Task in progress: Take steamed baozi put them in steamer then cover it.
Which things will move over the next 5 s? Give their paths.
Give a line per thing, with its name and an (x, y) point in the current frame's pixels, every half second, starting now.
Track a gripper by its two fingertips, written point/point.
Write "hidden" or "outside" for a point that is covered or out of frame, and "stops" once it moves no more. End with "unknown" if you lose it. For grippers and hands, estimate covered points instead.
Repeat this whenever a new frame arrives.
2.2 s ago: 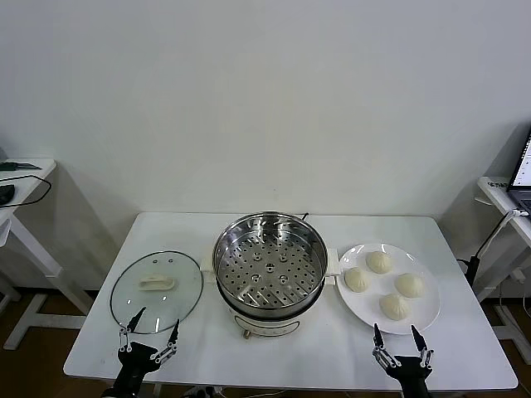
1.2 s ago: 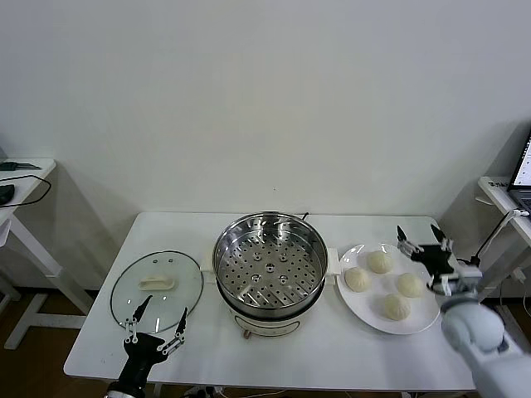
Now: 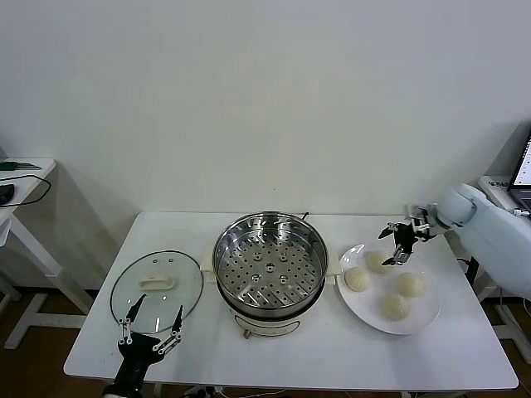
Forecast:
white baozi: (379, 262) (379, 262) (379, 262) (377, 253) (355, 224) (308, 199) (277, 229) (269, 239) (267, 244) stops
robot's left gripper: (142, 297)/(181, 308) (143, 300)/(182, 311) (141, 300)/(180, 310) (140, 299)/(179, 308) (143, 295)/(182, 305) (140, 293)/(179, 303) (137, 291)/(177, 301) (134, 291)/(175, 300) (134, 291)/(174, 299) (138, 291)/(178, 300) (140, 291)/(179, 300)
robot's right gripper: (384, 243)/(388, 268) (382, 247)/(389, 272) (380, 253)/(386, 274) (378, 246)/(385, 267) (346, 194)/(362, 213) (283, 201)/(308, 211) (264, 236)/(289, 240) (259, 247)/(284, 249) (265, 227)/(296, 234) (346, 207)/(367, 232) (379, 243)/(391, 271)

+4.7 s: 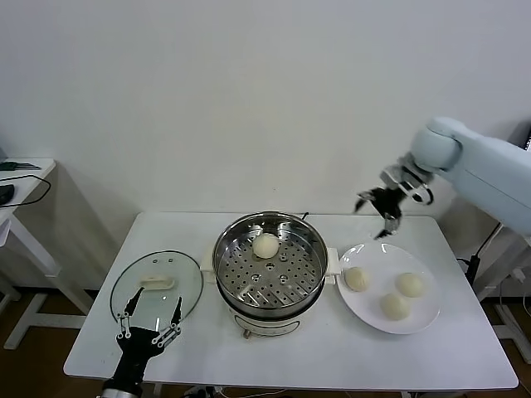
white baozi: (358, 279) (358, 279) (358, 279) (357, 278) (357, 266) (335, 243) (295, 253) (254, 263) (241, 270) stops
robot's right gripper: (370, 223)/(387, 250) (375, 252)/(385, 279) (362, 265)/(371, 291) (356, 269)/(364, 291) (356, 252)/(365, 273) (324, 212)/(338, 233) (269, 233)/(284, 255) (246, 254)/(259, 275) (238, 261)/(252, 286) (246, 248)/(263, 276) (335, 215)/(352, 244)

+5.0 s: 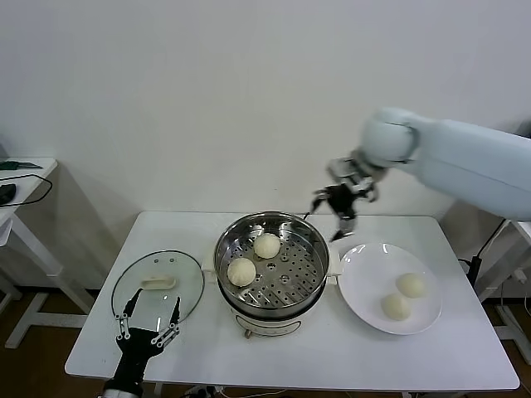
white baozi: (395, 306) (395, 306) (395, 306) (395, 305) (386, 293) (337, 253) (296, 244) (280, 271) (279, 289) stops
robot's right gripper: (335, 215)/(352, 244) (398, 260)/(415, 289) (399, 289)/(416, 318) (393, 296)/(408, 321) (385, 279)/(400, 301) (331, 222)/(352, 240) (278, 244)/(306, 249) (270, 278)/(299, 274) (269, 293)/(297, 285) (264, 291)/(297, 283) (284, 224)/(316, 238)

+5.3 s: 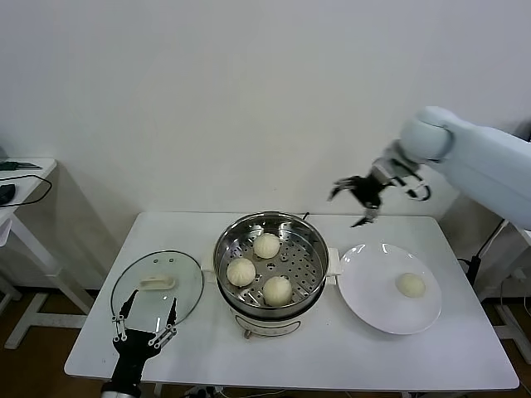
white baozi: (410, 284) (410, 284) (410, 284) (410, 284) (409, 275) (364, 230) (312, 235) (299, 249) (298, 259) stops
robot's right gripper: (345, 203)/(365, 230) (407, 243)/(418, 271) (413, 269)/(423, 297) (410, 273)/(418, 298) (407, 266)/(415, 287) (360, 221)/(371, 242) (312, 228)/(326, 249) (299, 242)/(312, 261) (299, 251)/(313, 270) (296, 251)/(314, 275) (277, 233)/(293, 261)

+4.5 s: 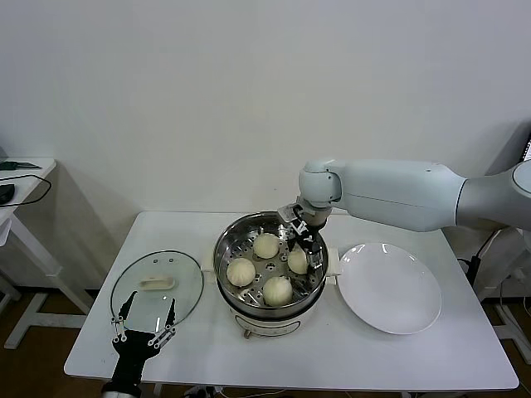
glass lid with white handle: (157, 292) (157, 292) (157, 292) (157, 292) (157, 292) (157, 292) (157, 292) (157, 292) (157, 292) (155, 291) (149, 284)
robot's left gripper: (133, 294)/(174, 301) (133, 290)/(174, 298) (133, 277)/(174, 287) (136, 261)/(171, 276) (144, 275)/(160, 292) (148, 274)/(157, 292) (149, 266)/(158, 284) (152, 260)/(160, 277) (154, 260)/(160, 274) (156, 267)/(158, 271) (149, 263)/(150, 265)
robot's right gripper: (296, 251)/(314, 275) (277, 233)/(293, 261) (278, 145)/(268, 179) (373, 150)/(340, 165) (421, 219)/(387, 219) (425, 257)/(391, 253) (425, 266)/(391, 262) (426, 269)/(391, 265) (426, 267)/(391, 263) (425, 266)/(390, 263) (421, 266)/(386, 263)

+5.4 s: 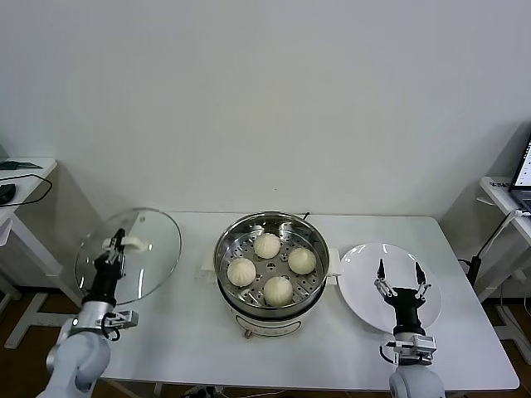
glass lid with white handle: (128, 256) (177, 223) (236, 240) (273, 253) (275, 258) stops
robot's left gripper: (123, 232)/(125, 235) (158, 192)/(161, 195) (238, 202)/(241, 206) (272, 214)/(273, 218) (276, 222)/(276, 225) (276, 225)/(276, 229) (274, 225)/(274, 228) (274, 227)/(274, 231) (273, 225)/(273, 234) (271, 222)/(272, 241) (257, 224)/(262, 249)

